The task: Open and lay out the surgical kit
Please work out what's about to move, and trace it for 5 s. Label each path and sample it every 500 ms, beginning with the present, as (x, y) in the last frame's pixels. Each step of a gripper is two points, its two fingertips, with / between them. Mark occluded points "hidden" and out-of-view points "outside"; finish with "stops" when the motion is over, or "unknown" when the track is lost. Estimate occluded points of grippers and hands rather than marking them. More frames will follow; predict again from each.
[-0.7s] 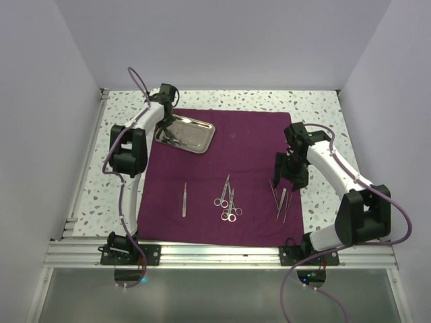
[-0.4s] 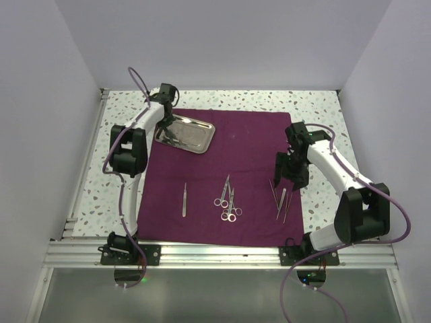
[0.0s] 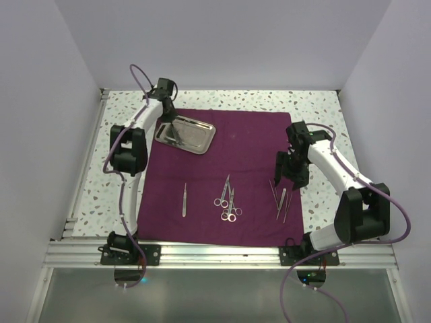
steel scalpel handle: (175, 136) (174, 135) (185, 174) (189, 195) stops
steel scalpel handle: (181, 142) (181, 142) hidden hidden (181, 142) (181, 142) (181, 142) (182, 138) (181, 134) (177, 120) (172, 139)
robot's left gripper: (171, 121)/(171, 121) (177, 118)/(177, 118) (191, 160)/(191, 160) (185, 175)/(193, 175) (179, 130)/(185, 130) (184, 118)/(189, 118) (183, 119)/(188, 119) (185, 121)/(185, 121) (184, 120)/(184, 120) (179, 112)/(179, 112) (174, 115)/(174, 115)
robot's right gripper: (276, 185)/(292, 189) (276, 184)/(292, 188) (274, 189)/(290, 193) (275, 194)/(291, 198) (276, 191)/(293, 196) (278, 188)/(295, 192) stops

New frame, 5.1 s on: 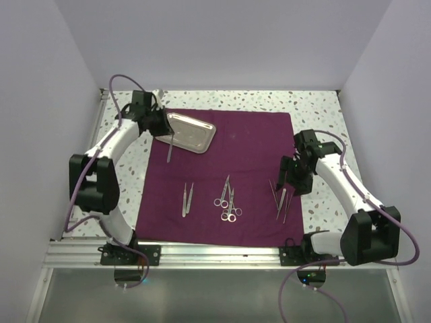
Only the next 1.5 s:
steel scalpel handle: (170, 148) (178, 193) (180, 206) (181, 207)
robot's left gripper: (174, 132)/(174, 132) (184, 181)/(184, 181) (171, 182)/(184, 179) (159, 158)/(174, 154)
robot's right gripper: (277, 189)/(293, 194) (276, 193)/(292, 198) (273, 192)/(289, 198) (278, 168)/(295, 175)

